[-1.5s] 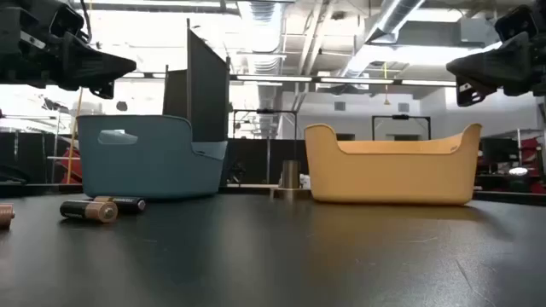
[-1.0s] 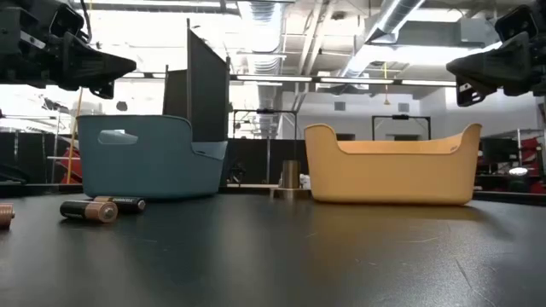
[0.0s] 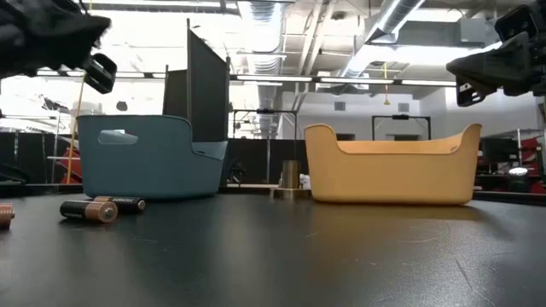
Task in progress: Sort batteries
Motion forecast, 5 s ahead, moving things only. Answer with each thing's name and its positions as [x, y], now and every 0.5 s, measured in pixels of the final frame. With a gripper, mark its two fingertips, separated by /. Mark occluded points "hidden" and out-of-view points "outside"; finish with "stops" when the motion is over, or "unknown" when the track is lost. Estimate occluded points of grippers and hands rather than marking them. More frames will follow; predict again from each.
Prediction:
black and copper battery: [119, 205] [119, 205] [119, 205] [119, 205] [115, 206] [112, 206] [112, 206] [113, 204] [136, 162] [149, 132] [150, 115]
left gripper: [110, 22]/[108, 21] [108, 73]/[119, 73] [105, 125]/[131, 125] [97, 202]/[128, 193] [97, 210]/[123, 205] [103, 211]/[117, 208] [104, 211]/[116, 208] [105, 209]/[117, 206] [129, 167]/[142, 163] [143, 136]/[154, 132] [146, 118]/[154, 115]
right gripper: [446, 67]/[448, 65] [447, 41]/[450, 38] [449, 15]/[451, 12] [450, 10]/[453, 8] [450, 10]/[453, 8] [450, 10]/[452, 8] [449, 10]/[451, 8] [449, 10]/[451, 8] [449, 11]/[451, 8] [450, 8]/[453, 6] [453, 3]/[456, 2]

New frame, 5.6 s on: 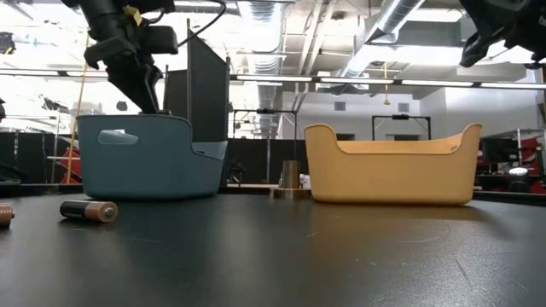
black and copper battery: [89, 211] [89, 211] [89, 211] [89, 211] [89, 211] [110, 182] [144, 110] [160, 71] hidden hidden hidden
left gripper: [153, 117]/[158, 114] [135, 65]/[159, 74] [89, 122]/[125, 126] [66, 194]/[110, 188] [67, 222]/[98, 213] [97, 190]/[113, 185] [137, 117]/[148, 113] [161, 84]/[167, 82] [154, 84]/[161, 85] [89, 76]/[110, 86] [18, 166]/[30, 163]
right gripper: [454, 0]/[457, 0] [443, 0]/[446, 0] [437, 1]/[440, 0] [436, 1]/[439, 0] stops

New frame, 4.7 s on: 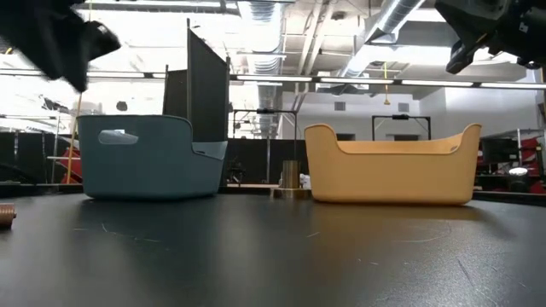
black and copper battery: [2, 216] [2, 216] [2, 216] [2, 215] [3, 214] [12, 187] [88, 72] [156, 89] hidden hidden hidden
left gripper: [53, 78]/[82, 91] [0, 209]/[4, 199] [0, 218]/[3, 209] [0, 226]/[3, 217] [0, 224]/[4, 217] [4, 200]/[16, 192] [102, 73]/[112, 75] [164, 90]/[168, 89] [167, 99]/[173, 97] [166, 88]/[172, 86] [165, 77]/[171, 74]
right gripper: [434, 4]/[437, 1] [434, 4]/[437, 1] [434, 4]/[437, 1] [434, 4]/[437, 1] [434, 4]/[437, 1] [434, 4]/[437, 1] [434, 4]/[437, 1] [427, 13]/[429, 9] [399, 0]/[403, 0] [444, 49]/[448, 45] [489, 97]/[493, 90]

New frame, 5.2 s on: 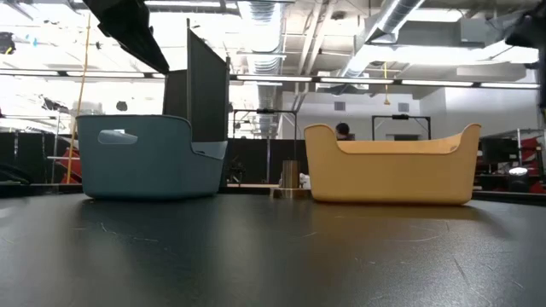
left gripper: [165, 74]/[169, 72] [162, 67]/[165, 65] stops
right gripper: [544, 128]/[544, 119] outside [544, 141]/[544, 132] [544, 183]/[544, 175] [544, 220]/[544, 211] [544, 222]/[544, 215] [544, 222]/[544, 217] [544, 222]/[544, 217] [544, 220]/[544, 216] [544, 165]/[532, 162] [409, 74]/[403, 72]

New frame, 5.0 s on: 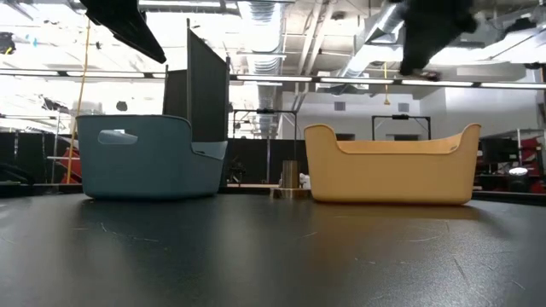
slim dark battery: [422, 75] [386, 96] hidden hidden hidden hidden hidden hidden hidden hidden hidden
left gripper: [162, 63]/[166, 61] [162, 63]/[166, 61] [162, 63]/[166, 59] [162, 64]/[166, 56] [163, 63]/[167, 53] [167, 60]/[172, 46] stops
right gripper: [409, 74]/[403, 72] [384, 90]/[376, 88] [384, 83]/[371, 80] outside outside outside outside outside outside outside outside

